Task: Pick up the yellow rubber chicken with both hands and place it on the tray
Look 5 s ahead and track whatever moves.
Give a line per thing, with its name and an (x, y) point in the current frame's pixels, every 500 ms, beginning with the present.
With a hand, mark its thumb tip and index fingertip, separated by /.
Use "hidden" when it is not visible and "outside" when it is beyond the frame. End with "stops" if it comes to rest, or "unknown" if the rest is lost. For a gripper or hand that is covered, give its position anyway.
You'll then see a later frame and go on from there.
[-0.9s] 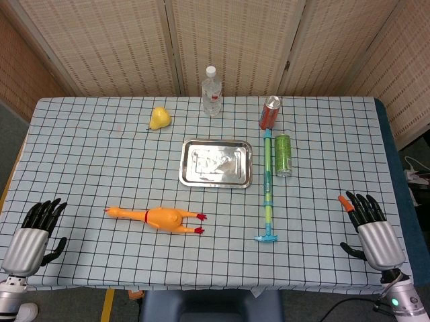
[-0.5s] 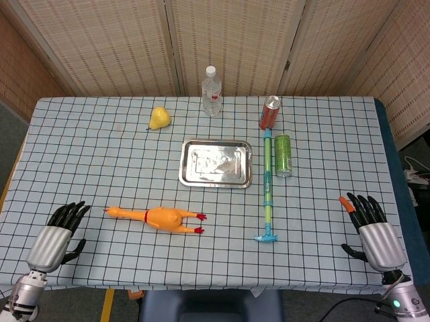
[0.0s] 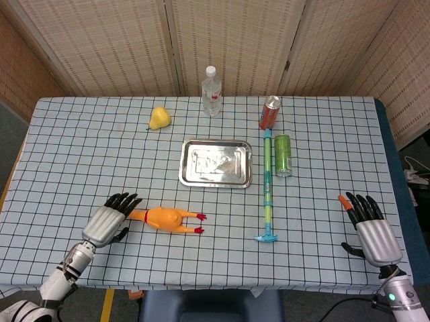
yellow rubber chicken: (160, 219) (160, 219) (161, 221) (165, 223) (175, 223) (191, 223) (208, 223) (213, 224) (212, 224) (212, 222) (216, 224)
left robot hand: (127, 229)/(141, 199) (133, 227)/(148, 201) (139, 224)/(151, 204) (144, 221)/(152, 209) (153, 222)/(160, 211) (168, 224)/(175, 213) (185, 225)/(192, 213) (190, 223)/(197, 211) (189, 222)/(196, 210) (189, 222)/(196, 210) (193, 224)/(200, 211)
right robot hand: (343, 244)/(339, 196) (344, 243)/(342, 195) (345, 243)/(343, 195) (332, 247)/(326, 199) (295, 252)/(280, 205) (254, 252)/(234, 206) (238, 246)/(221, 203) (230, 243)/(215, 208) (229, 240)/(214, 209) (230, 243)/(216, 203) (230, 249)/(215, 203)

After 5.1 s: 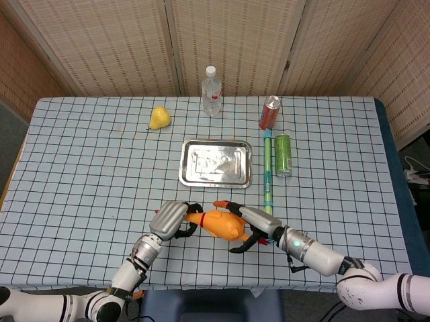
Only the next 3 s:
yellow rubber chicken: (218, 224) (220, 223) (220, 223) (204, 203) (205, 180) (215, 168) (215, 156)
left robot hand: (195, 224)/(201, 212) (197, 224)/(203, 211) (197, 224)/(204, 211) (181, 208)/(186, 196) (183, 187)/(187, 177) (195, 176)/(199, 163) (206, 171)/(211, 145)
right robot hand: (230, 251)/(214, 203) (224, 240)/(211, 208) (227, 239)/(214, 207) (253, 238)/(242, 186) (297, 242)/(287, 188) (311, 237)/(302, 186) (314, 235)/(306, 185)

